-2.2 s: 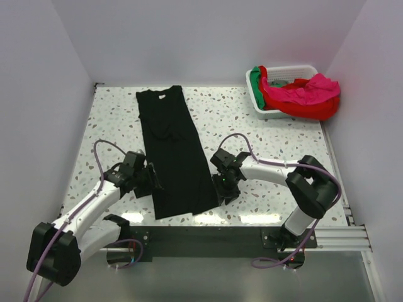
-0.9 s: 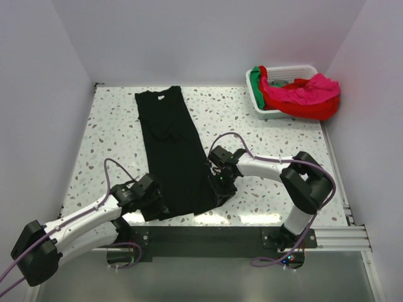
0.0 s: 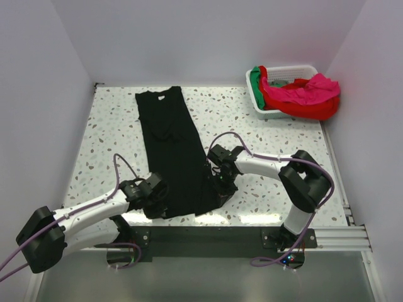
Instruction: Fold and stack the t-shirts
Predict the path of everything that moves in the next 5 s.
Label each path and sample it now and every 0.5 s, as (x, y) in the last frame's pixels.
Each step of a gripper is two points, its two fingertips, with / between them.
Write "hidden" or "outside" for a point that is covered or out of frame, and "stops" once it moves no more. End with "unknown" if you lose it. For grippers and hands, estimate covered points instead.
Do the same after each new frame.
black t-shirt: (176, 154) (179, 152) (176, 143) (172, 136) (169, 132) stops
robot's left gripper: (164, 215)/(164, 215) (171, 200)/(171, 200) (163, 178)/(163, 178) (153, 154)/(153, 154) (144, 146)/(144, 146) (138, 139)/(149, 132) (136, 150)/(149, 142) (139, 169)/(151, 162) (140, 172)/(151, 165) (142, 172)/(150, 167) (140, 174)/(147, 169)
robot's right gripper: (220, 205)/(220, 205) (220, 196)/(220, 196) (208, 169)/(208, 169) (199, 146)/(199, 146) (195, 139)/(195, 139) (186, 132)/(201, 133) (193, 144)/(208, 144) (200, 161)/(209, 161) (198, 163)/(205, 164) (201, 166)/(202, 166) (201, 166)/(202, 166)

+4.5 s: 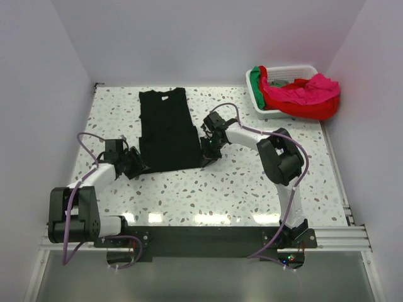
black t-shirt: (169, 131) (169, 131) (168, 132) (167, 133) (166, 138) (176, 148) (182, 158) (185, 160) (186, 158) (185, 151) (183, 144)
robot's left gripper: (142, 172)/(150, 167) (140, 174)/(146, 169) (141, 174)/(145, 171) (144, 173)/(144, 173) (144, 179)/(144, 179) (145, 183)/(145, 183) (144, 176)/(144, 176) (149, 171)/(149, 171) (152, 163)/(152, 163) (151, 150)/(151, 150) (150, 139)/(150, 139)
robot's right gripper: (201, 166)/(202, 166) (201, 166)/(202, 166) (201, 166)/(202, 167) (201, 166)/(202, 166) (204, 167)/(205, 167) (213, 174)/(214, 174) (220, 173)/(220, 173) (220, 161)/(221, 161) (216, 146)/(216, 146) (209, 127)/(209, 127) (206, 122)/(206, 122)

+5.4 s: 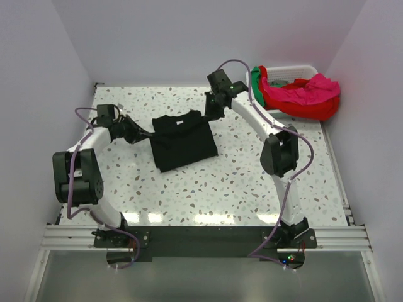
black t-shirt: (183, 141) (184, 146) (186, 158) (190, 171) (198, 180) (197, 180) (196, 176) (202, 163) (204, 159) stops
robot's left gripper: (151, 135)/(151, 135) (151, 151)/(151, 151) (153, 188)/(153, 188) (152, 209)/(153, 208) (148, 211)/(151, 209) (157, 189)/(161, 186) (173, 168)/(178, 166) (189, 149)/(193, 147) (179, 140)/(190, 137) (156, 193)/(164, 191) (161, 197)/(169, 195)
robot's right gripper: (205, 120)/(206, 120) (217, 145)/(218, 145) (226, 184)/(226, 184) (235, 203)/(236, 203) (241, 211)/(242, 211) (239, 215)/(240, 215) (233, 217)/(233, 217) (224, 210)/(224, 210) (226, 205)/(227, 205) (229, 204)/(230, 204) (229, 204)/(230, 204)

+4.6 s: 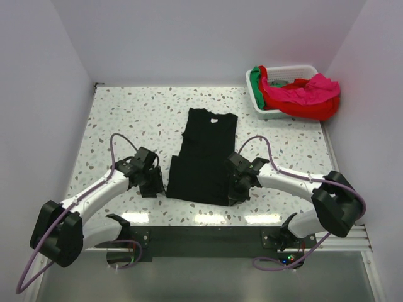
black t-shirt: (205, 159) (205, 159) (205, 159) (206, 159) (207, 165) (209, 172) (211, 168) (213, 164) (214, 160) (215, 150) (212, 140)
robot's left gripper: (157, 195)/(165, 193) (161, 198)/(169, 195) (168, 197)/(171, 196) (171, 194)/(171, 194) (167, 197)/(167, 197) (170, 197)/(170, 197) (181, 180)/(181, 180) (182, 167)/(182, 167) (184, 151)/(184, 151) (186, 136)/(186, 136) (178, 105)/(187, 98)
robot's right gripper: (229, 204)/(230, 204) (229, 204)/(230, 204) (230, 204)/(230, 204) (231, 204)/(232, 204) (238, 206)/(239, 206) (243, 206)/(244, 206) (250, 184)/(250, 184) (248, 170)/(249, 170) (247, 152)/(248, 152) (247, 139)/(248, 140) (226, 112)/(242, 118)

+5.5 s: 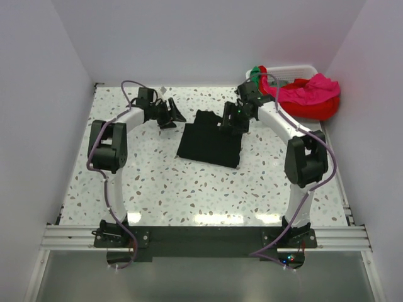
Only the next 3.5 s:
black t-shirt: (212, 140) (212, 140) (212, 140) (212, 140) (198, 137) (153, 130) (124, 128) (121, 129)
robot's left gripper: (177, 125)/(186, 120) (182, 130)/(191, 126) (183, 131)/(193, 128) (193, 133)/(201, 131) (196, 133)/(196, 133) (126, 126)/(127, 126) (92, 125)/(104, 123) (113, 102)/(135, 99)
robot's right gripper: (221, 129)/(233, 133) (229, 134)/(244, 138) (230, 139)/(242, 142) (229, 144)/(241, 147) (228, 145)/(240, 148) (229, 142)/(241, 146) (230, 142)/(243, 146) (233, 137)/(248, 140)

